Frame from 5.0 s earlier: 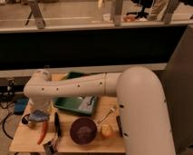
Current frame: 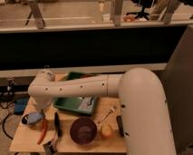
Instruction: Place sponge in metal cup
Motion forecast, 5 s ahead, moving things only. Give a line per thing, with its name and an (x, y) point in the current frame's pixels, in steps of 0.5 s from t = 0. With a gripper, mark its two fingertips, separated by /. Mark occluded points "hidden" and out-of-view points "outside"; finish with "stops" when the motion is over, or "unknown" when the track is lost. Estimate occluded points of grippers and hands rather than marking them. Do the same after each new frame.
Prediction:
blue sponge: (35, 118) (35, 118) (34, 118) (34, 118) (33, 118) (32, 118) (32, 118) (31, 118) (31, 118) (30, 118) (28, 118)
robot's right gripper: (42, 112)/(40, 112) (42, 111)/(40, 111) (42, 111)/(40, 111) (42, 111)/(40, 111) (42, 111)/(40, 111) (42, 111)/(40, 111) (42, 111)/(40, 111) (41, 111)/(39, 111) (40, 111)/(38, 111) (37, 111)/(35, 111) (39, 111)/(28, 112)

